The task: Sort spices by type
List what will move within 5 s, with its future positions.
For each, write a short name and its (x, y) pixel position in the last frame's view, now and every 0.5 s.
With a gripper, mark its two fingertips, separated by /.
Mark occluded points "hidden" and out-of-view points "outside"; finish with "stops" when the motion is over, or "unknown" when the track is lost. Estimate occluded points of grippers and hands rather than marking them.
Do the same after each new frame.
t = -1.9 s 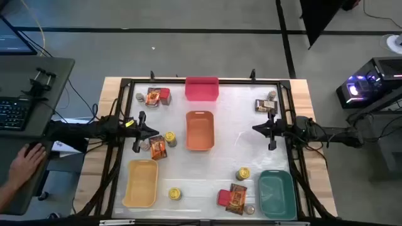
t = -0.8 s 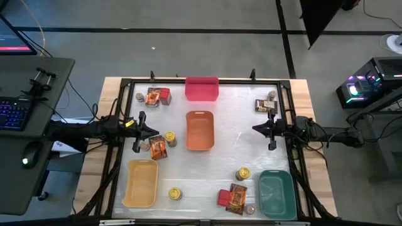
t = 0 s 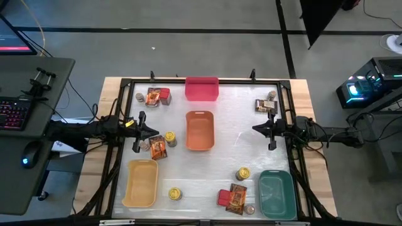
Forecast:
robot's right gripper: (252, 128)/(252, 127) (252, 128)/(252, 127) (252, 128)/(252, 127) (252, 128)/(252, 127) (252, 128)/(252, 127) (260, 116)/(260, 115) (261, 109)/(260, 107) (249, 163)/(250, 154) (241, 183)/(244, 174) (238, 174)/(241, 164) (241, 175)/(247, 163)

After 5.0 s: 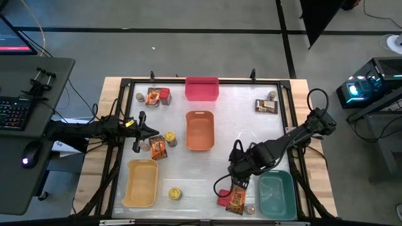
robot's right gripper: (241, 175)/(247, 163) (245, 177)/(249, 164) (244, 179)/(247, 166) (243, 178)/(246, 165) (245, 179)/(247, 166) (241, 179)/(244, 167) (240, 178)/(242, 169) (263, 183)/(266, 173) (277, 185)/(285, 179) (277, 180)/(285, 174) (277, 182)/(287, 172)

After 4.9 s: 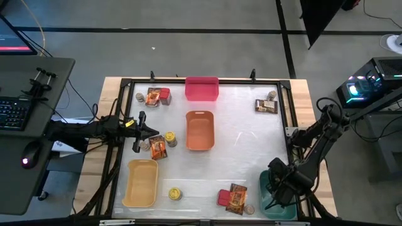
yellow-lidded spice jar: (170, 139) (170, 139) (170, 139) (170, 139) (170, 139) (170, 139) (170, 138) (184, 143) (203, 149) hidden hidden
robot's right gripper: (276, 182)/(286, 173) (258, 180)/(266, 169) (184, 160)/(188, 147) (166, 145)/(168, 132) (163, 143)/(165, 130) (166, 140)/(168, 128) (166, 139)/(169, 129) (170, 133)/(172, 123) (218, 162)/(220, 151) (253, 185)/(260, 176) (262, 175)/(269, 168)

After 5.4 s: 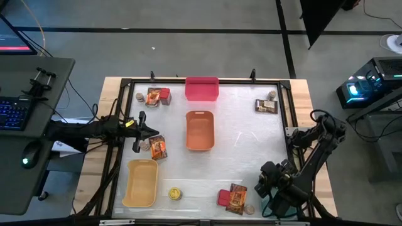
robot's right gripper: (260, 175)/(268, 168) (261, 176)/(271, 167) (260, 170)/(270, 160) (197, 187)/(198, 172) (174, 199)/(171, 183) (173, 203)/(169, 188) (172, 204)/(168, 188) (171, 200)/(167, 183) (167, 200)/(164, 181) (174, 203)/(169, 185) (175, 203)/(170, 185)

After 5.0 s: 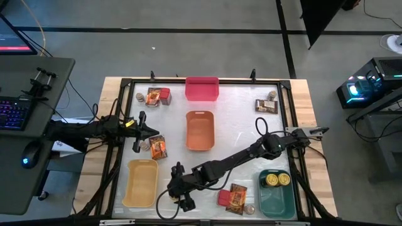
yellow-lidded spice jar: (175, 194) (175, 194) (173, 193) hidden hidden (269, 190) (279, 190) (280, 190) (281, 192) stops
robot's right gripper: (175, 203)/(170, 185) (175, 200)/(172, 187) (172, 198)/(170, 187) (203, 177)/(201, 166) (240, 184)/(244, 173) (271, 196)/(279, 188) (273, 192)/(281, 184) (275, 194)/(282, 185) (279, 196)/(286, 185) (273, 193)/(279, 182) (216, 175)/(219, 164)

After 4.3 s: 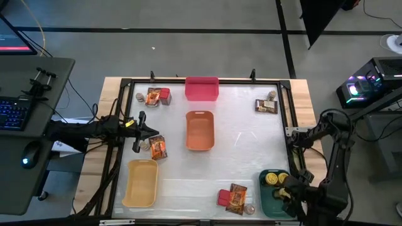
red-lidded square spice container: (165, 96) (165, 96) (165, 96) (165, 96) (165, 96) (165, 96) (165, 96) (165, 96) (165, 95) (175, 91) (185, 86)
robot's left gripper: (159, 133)/(159, 133) (159, 133)/(159, 133) (159, 133)/(159, 133) (146, 115)/(146, 115) (156, 99)/(161, 102) (160, 90)/(170, 91) (161, 90)/(170, 92) (161, 94)/(171, 96) (162, 91)/(168, 93) (189, 71)/(194, 71) (189, 80)/(195, 79)
robot's right gripper: (282, 195)/(288, 183) (239, 186)/(243, 175) (198, 147)/(202, 138) (194, 110)/(200, 104) (198, 92)/(203, 85) (203, 83)/(207, 76) (204, 81)/(208, 74) (204, 79)/(208, 73) (209, 74)/(213, 68) (217, 66)/(222, 60) (217, 66)/(222, 60)

